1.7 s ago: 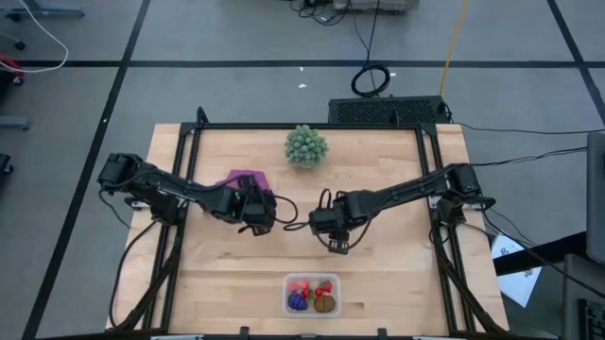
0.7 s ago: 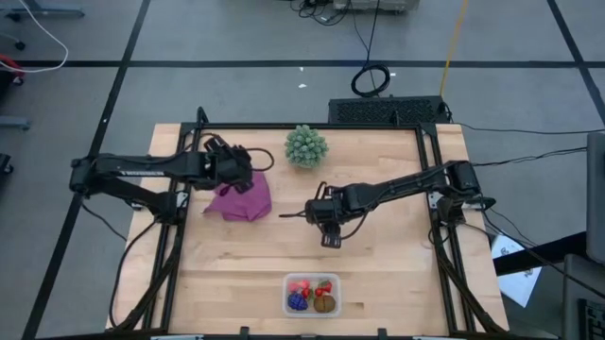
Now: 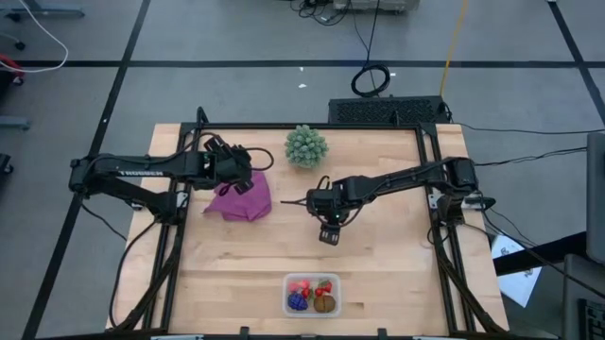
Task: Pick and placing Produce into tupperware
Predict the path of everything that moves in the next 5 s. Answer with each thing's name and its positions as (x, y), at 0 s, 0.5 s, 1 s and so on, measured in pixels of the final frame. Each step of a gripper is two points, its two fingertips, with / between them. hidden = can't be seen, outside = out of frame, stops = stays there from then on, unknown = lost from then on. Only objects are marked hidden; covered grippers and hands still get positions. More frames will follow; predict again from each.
robot's right gripper: (326, 230)/(329, 222) (322, 226)/(326, 218) (323, 226)/(328, 219) (325, 228)/(331, 221) (325, 231)/(330, 224) (323, 231)/(328, 224) (323, 230)/(327, 224) (323, 230)/(326, 225) (325, 228)/(327, 224) (322, 251)/(324, 246) (315, 287)/(316, 281)

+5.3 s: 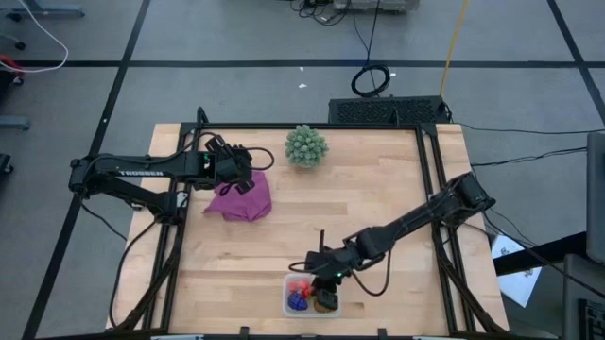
robot's left gripper: (239, 150)/(247, 162) (239, 150)/(247, 162) (239, 150)/(247, 162) (239, 150)/(247, 162) (239, 150)/(247, 162) (239, 150)/(247, 162) (239, 150)/(247, 162) (239, 150)/(247, 162) (243, 160)/(251, 172) (241, 156)/(249, 169) (223, 151)/(229, 163)
robot's right gripper: (311, 294)/(311, 288) (315, 299)/(316, 294) (322, 290)/(323, 284) (319, 292)/(320, 287) (317, 291)/(318, 286) (318, 290)/(320, 284) (314, 292)/(316, 286) (312, 287)/(312, 282) (341, 222)/(341, 221) (374, 193)/(375, 192) (381, 192)/(381, 192)

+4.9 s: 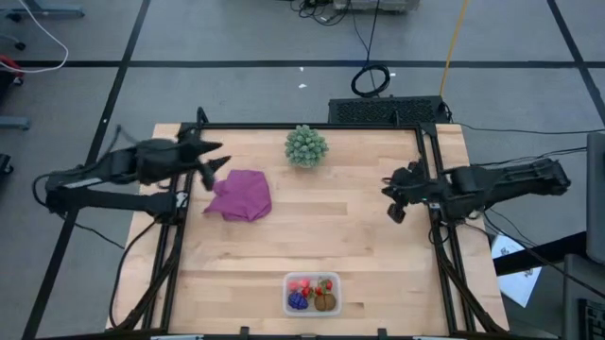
robot's left gripper: (225, 144)/(233, 156) (240, 178)/(244, 189) (240, 164)/(246, 175) (241, 171)/(244, 180) (248, 181)/(252, 192) (235, 179)/(239, 191) (233, 184)/(238, 197) (238, 181)/(243, 193) (240, 183)/(244, 195) stops
robot's right gripper: (382, 190)/(383, 190) (373, 203)/(373, 203) (377, 202)/(377, 202) (389, 196)/(389, 196) (386, 196)/(386, 196) (386, 197)/(386, 197) (386, 198)/(386, 198) (386, 198)/(386, 198) (384, 196)/(384, 196) (378, 196)/(378, 196) (378, 197)/(378, 197)

